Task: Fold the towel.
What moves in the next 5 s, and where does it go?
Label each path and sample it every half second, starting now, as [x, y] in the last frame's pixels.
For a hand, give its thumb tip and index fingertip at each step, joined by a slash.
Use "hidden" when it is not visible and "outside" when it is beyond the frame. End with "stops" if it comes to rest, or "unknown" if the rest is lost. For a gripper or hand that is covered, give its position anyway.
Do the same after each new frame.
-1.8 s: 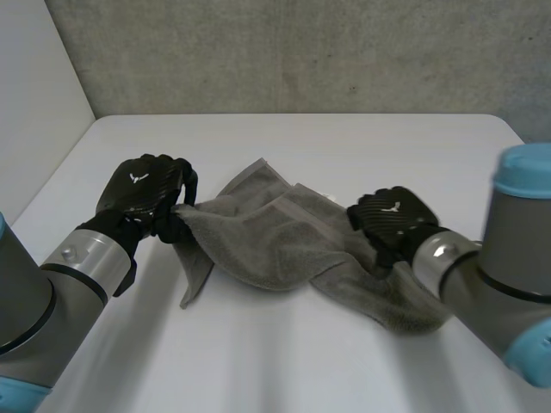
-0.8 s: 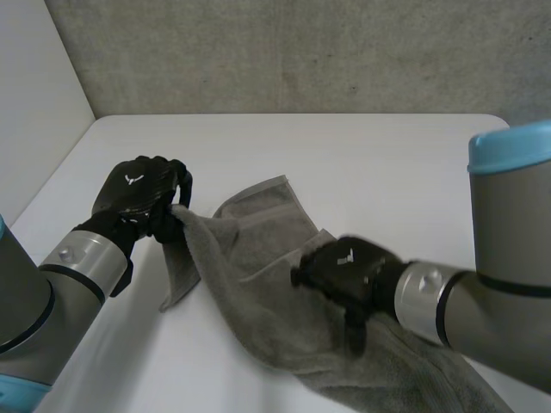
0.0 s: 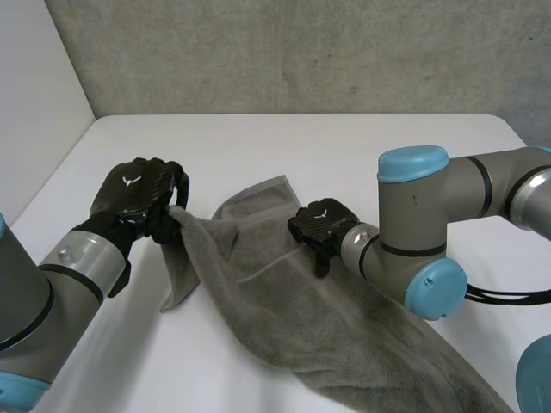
gray towel: [310, 305] [310, 305] [310, 305] [289, 280] [268, 254] [247, 228] [251, 228] [254, 229] [257, 228] [255, 225] [268, 222]
left robot hand: [175, 236]/[180, 213] [175, 236]/[180, 213] [175, 236]/[180, 213] [174, 248]/[182, 224] [174, 260]/[184, 235] [173, 273]/[186, 247] [171, 268]/[183, 243] [168, 263]/[181, 239] [167, 261]/[179, 237] [166, 262]/[179, 239] [173, 271]/[181, 249]
right robot hand: [320, 274]/[299, 241] [319, 268]/[303, 250] [320, 269]/[306, 251] [348, 275]/[330, 248] [376, 281]/[354, 244] [404, 286]/[379, 240] [399, 296]/[378, 253] [395, 306]/[378, 265] [397, 302]/[383, 270] [405, 279]/[393, 258] [445, 249]/[438, 233]

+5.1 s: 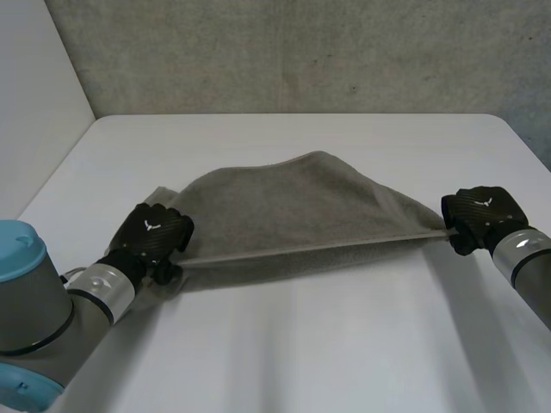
gray towel: [271, 222] [274, 221] [285, 222] [296, 223] [273, 110] [281, 177] [294, 226] [303, 236] [307, 225] stops
left robot hand: [175, 273]/[182, 251] [170, 298]/[179, 278] [159, 240]/[169, 221] [148, 183]/[159, 164] [102, 76]/[109, 48] [130, 204]/[139, 183] [143, 237]/[156, 217] [156, 216]/[169, 196] [172, 202]/[183, 173] [173, 229]/[187, 174] [174, 256]/[191, 175]
right robot hand: [455, 243]/[449, 228] [474, 232]/[468, 218] [470, 213]/[457, 194] [466, 194]/[445, 171] [466, 106]/[455, 72] [442, 204]/[432, 177] [450, 240]/[436, 216] [450, 224]/[438, 200] [437, 202]/[430, 180] [446, 229]/[436, 205] [454, 256]/[442, 230]

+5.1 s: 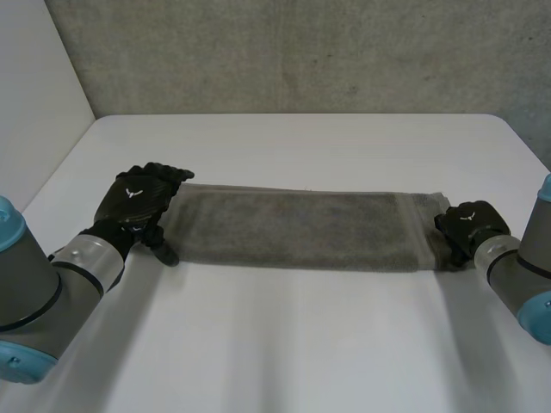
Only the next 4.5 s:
gray towel: [307, 229] [354, 235] [332, 239] [325, 240] [320, 241] [306, 240] [324, 241] [324, 241] [330, 237] [300, 244]
left robot hand: [174, 262]/[192, 176] [166, 257]/[182, 169] [167, 254]/[182, 165] [195, 251]/[217, 160] [223, 245]/[249, 152] [215, 228]/[235, 132] [201, 208]/[210, 109] [213, 234]/[225, 139] [214, 235]/[226, 140] [212, 213]/[221, 116]
right robot hand: [455, 262]/[443, 235] [542, 250]/[534, 225] [334, 232]/[321, 211] [356, 258]/[341, 226] [404, 275]/[389, 233] [344, 232]/[325, 183] [325, 237]/[293, 169] [417, 295]/[405, 246] [420, 258]/[411, 231] [322, 263]/[302, 215]

